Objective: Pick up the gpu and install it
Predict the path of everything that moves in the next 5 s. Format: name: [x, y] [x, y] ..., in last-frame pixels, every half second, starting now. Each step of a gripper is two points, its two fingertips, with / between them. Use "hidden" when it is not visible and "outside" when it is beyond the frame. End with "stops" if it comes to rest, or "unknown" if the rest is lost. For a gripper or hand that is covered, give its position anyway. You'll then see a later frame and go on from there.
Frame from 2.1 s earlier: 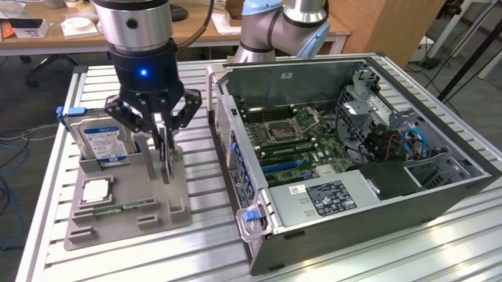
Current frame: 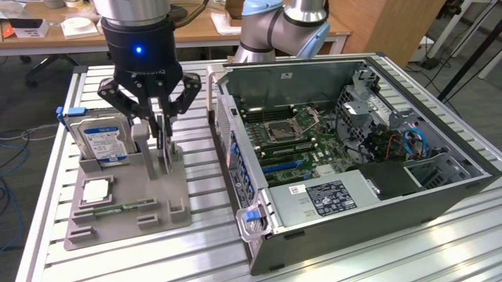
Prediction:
graphics card: [164, 140] [163, 136] [162, 131] [161, 125] [160, 119] [159, 114] [157, 109] [156, 103] [156, 100] [159, 99] [166, 99]
gripper: [169, 135]/[158, 136] [168, 132]/[158, 133] [168, 128]/[157, 129] [167, 124]/[156, 125] [166, 118]/[155, 119] [165, 113]/[154, 114] [164, 108]/[153, 109] [163, 103]/[151, 104] [163, 99]/[150, 100] [165, 99]/[153, 100] [172, 98]/[160, 99]

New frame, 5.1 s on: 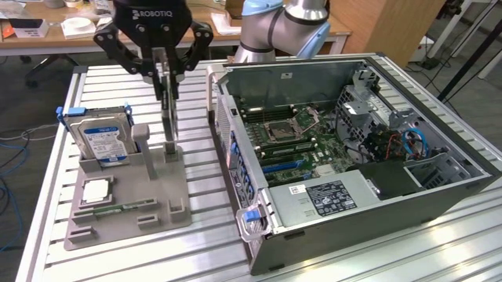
graphics card: [167, 99] [175, 98] [183, 97] [191, 96] [198, 95] [206, 94] [214, 94] [223, 93] [233, 92] [244, 91] [256, 91]
gripper: [173, 98]/[161, 99] [181, 97]/[170, 98] [188, 97]/[177, 98] [195, 96]/[184, 97] [202, 95]/[191, 96] [210, 95]/[199, 95] [217, 94]/[206, 95] [224, 93]/[214, 94] [234, 92]/[224, 93] [246, 91]/[235, 92] [258, 90]/[247, 91]

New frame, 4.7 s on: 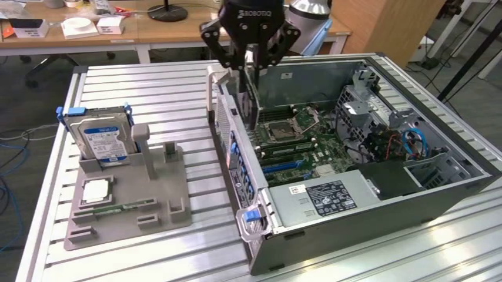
graphics card: [249, 91] [261, 90] [274, 89] [286, 89] [298, 87] [309, 86] [319, 85] [327, 84] stops
gripper: [250, 91]/[240, 91] [263, 90]/[253, 90] [275, 88]/[265, 89] [287, 87]/[277, 88] [299, 86]/[290, 87] [310, 85]/[301, 86] [322, 84]/[313, 85] [332, 83]/[323, 84] stops

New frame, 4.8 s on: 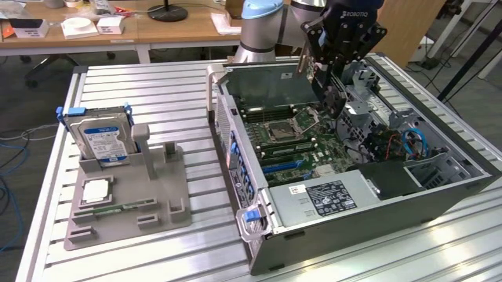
graphics card: [327, 84] [326, 83] [325, 82] [324, 81] [323, 80] [322, 79] [321, 78] stops

